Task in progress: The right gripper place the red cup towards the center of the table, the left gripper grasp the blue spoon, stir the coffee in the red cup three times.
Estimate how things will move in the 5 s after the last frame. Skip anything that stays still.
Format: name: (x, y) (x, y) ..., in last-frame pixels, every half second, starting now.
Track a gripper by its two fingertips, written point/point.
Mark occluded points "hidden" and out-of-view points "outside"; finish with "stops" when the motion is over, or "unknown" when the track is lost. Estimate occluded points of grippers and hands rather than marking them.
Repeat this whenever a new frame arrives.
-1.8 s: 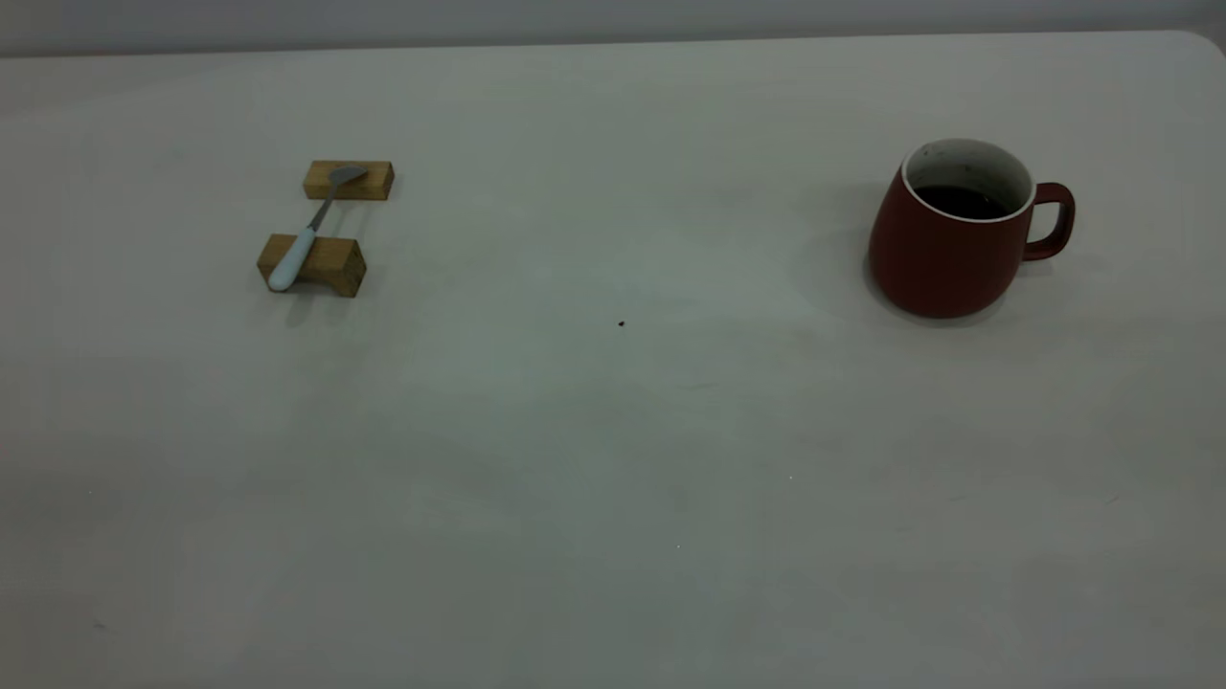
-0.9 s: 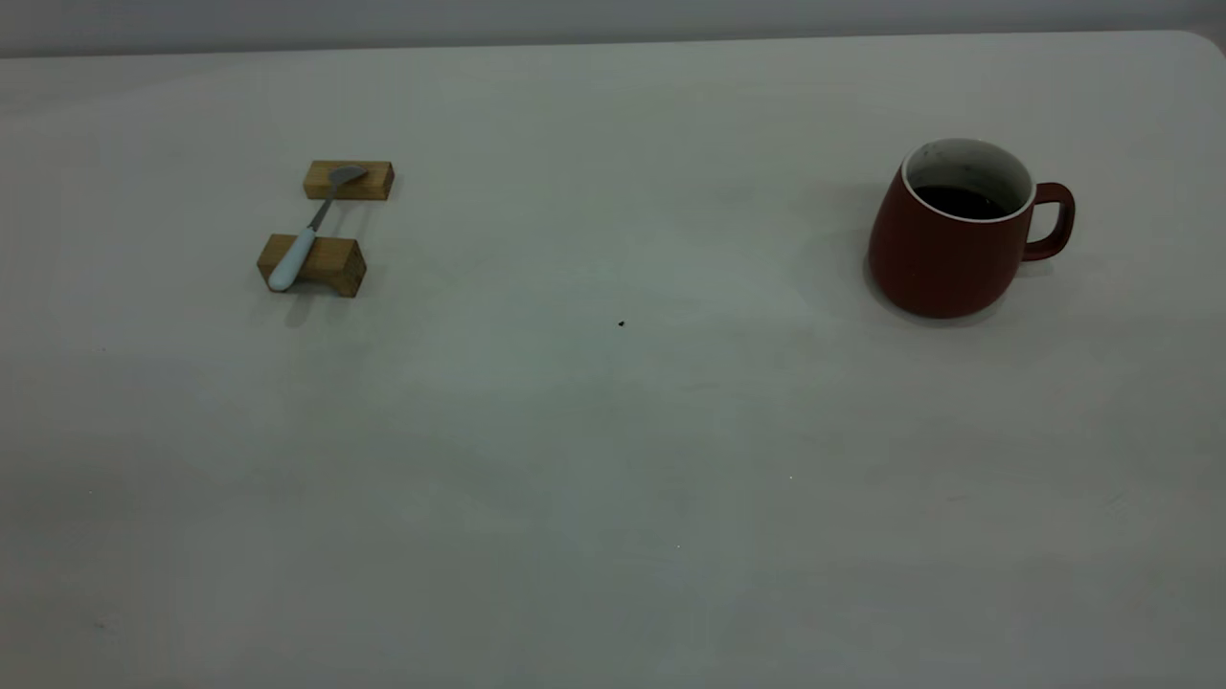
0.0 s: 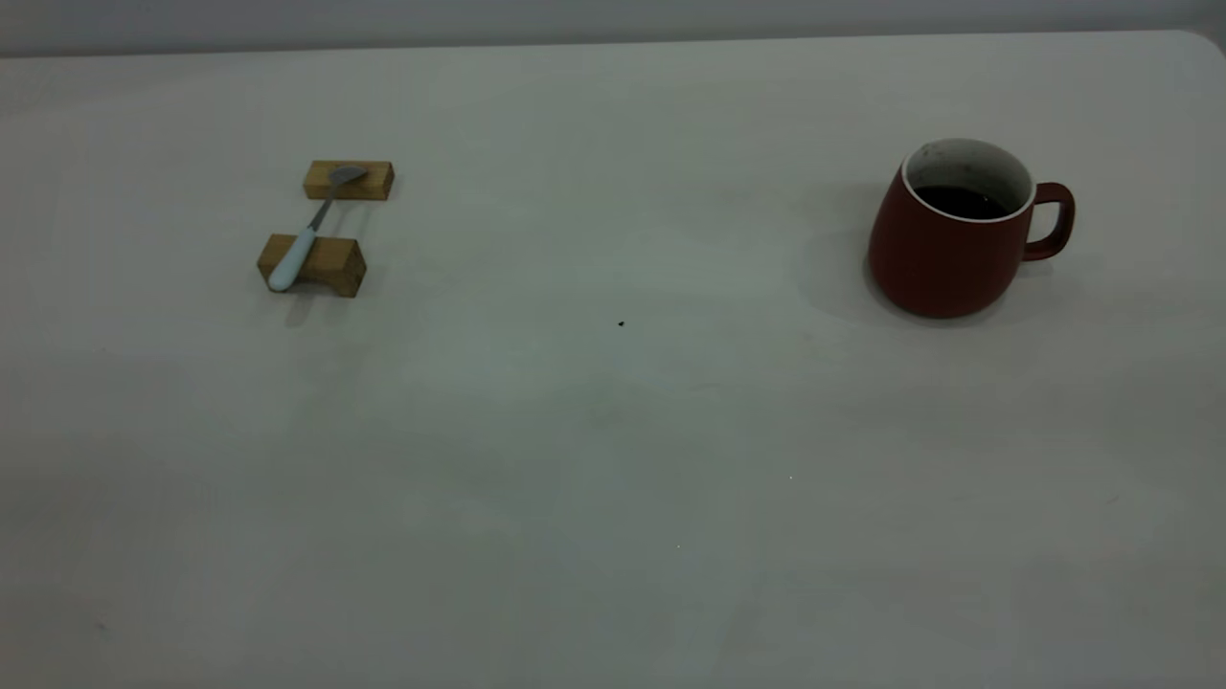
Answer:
red cup: (956, 228) (956, 228) (956, 228) (956, 228) (956, 228) (936, 226) (872, 224) (780, 230) (694, 244) (667, 249) (667, 249)
robot's right gripper: outside outside outside (1137, 143)/(1160, 73) (1089, 206)/(1089, 139) (1042, 238)/(1035, 173) (959, 252)/(953, 194) (839, 256)/(838, 195) (733, 273)/(738, 210) (779, 225)/(792, 167) outside

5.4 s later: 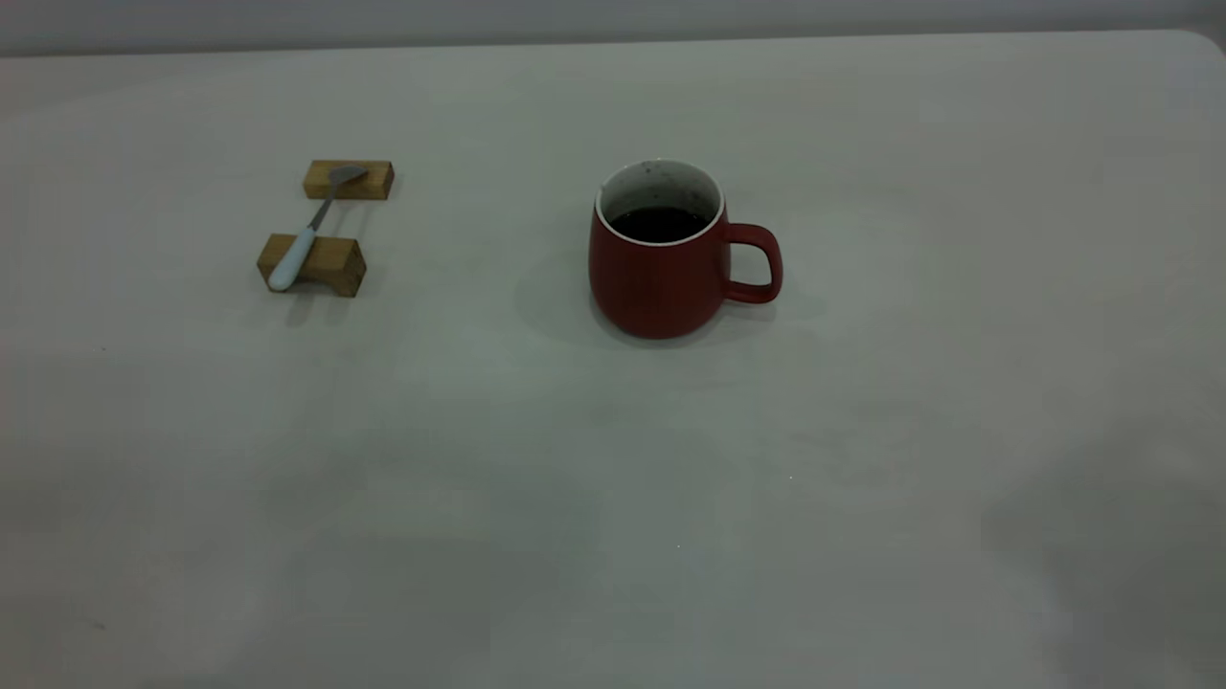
blue-handled spoon: (312, 230) (312, 230) (312, 230) (312, 230) (312, 230) (312, 230) (312, 230) (312, 230) (312, 230) (312, 230) (311, 150)
robot's left gripper: outside outside outside outside outside outside outside/(72, 0) (209, 181)/(300, 181) (234, 260)/(316, 261) (267, 284)/(319, 285) (275, 253)/(300, 250)

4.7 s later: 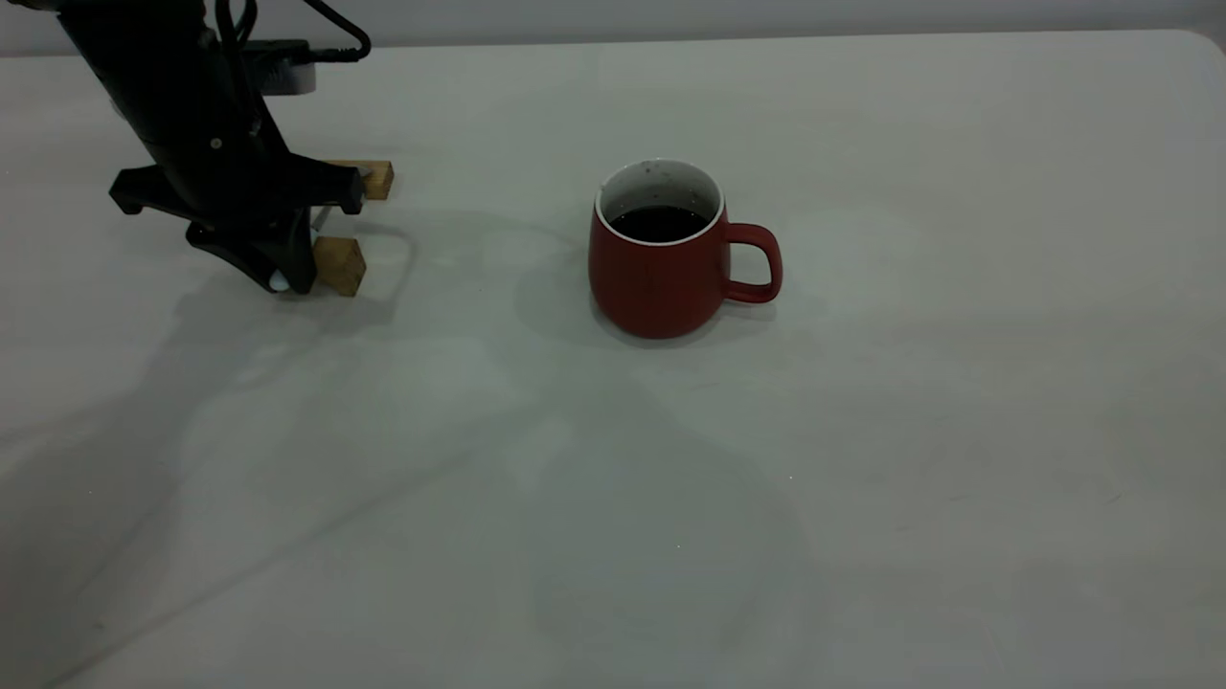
blue-handled spoon: (312, 230) (316, 94) (455, 109) (594, 123) (653, 153) (654, 180) (672, 170) (659, 162) (651, 154) (644, 146) (654, 184)
robot's left gripper: (283, 281)/(306, 281) (327, 135)/(351, 119) outside outside (660, 93)/(655, 79) (685, 116)/(680, 100) (694, 105)/(690, 92) (698, 94)/(694, 84) (671, 82)/(666, 68) (669, 76)/(664, 65) (682, 119)/(681, 104)

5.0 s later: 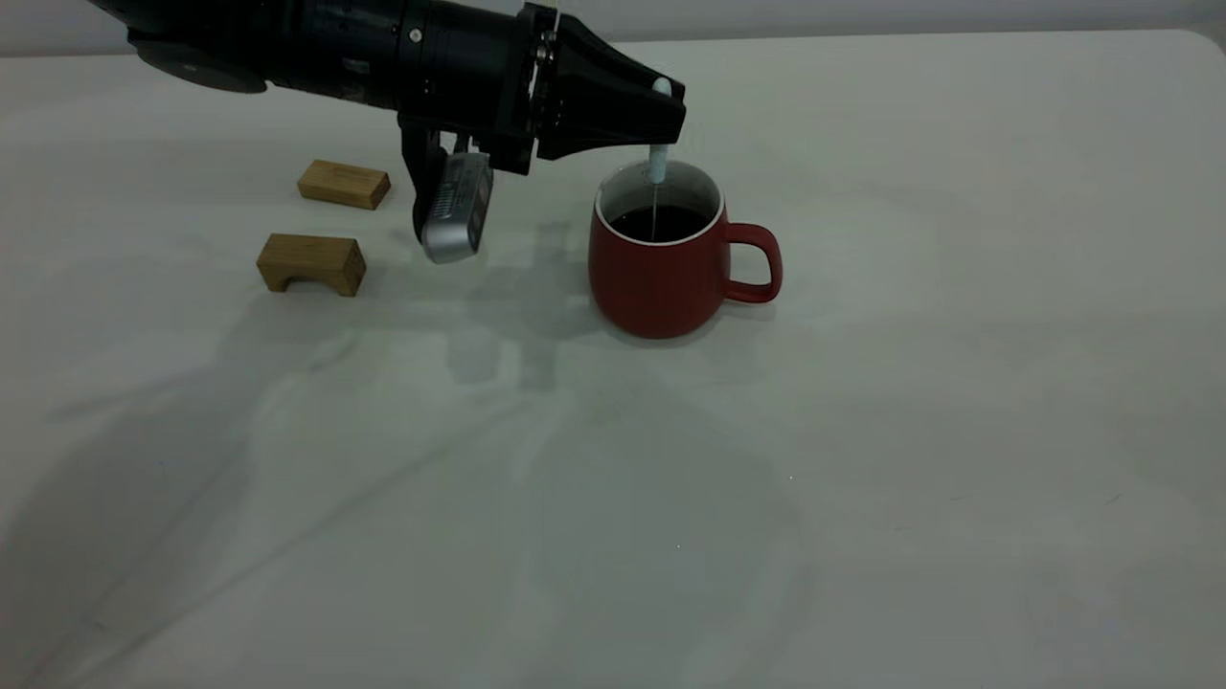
blue-handled spoon: (655, 188) (644, 171) (662, 182) (697, 206) stops
robot's left gripper: (681, 122)/(681, 107) (675, 108)/(672, 89) (686, 103)/(682, 59) (660, 68)/(681, 7) outside outside outside outside outside outside unknown

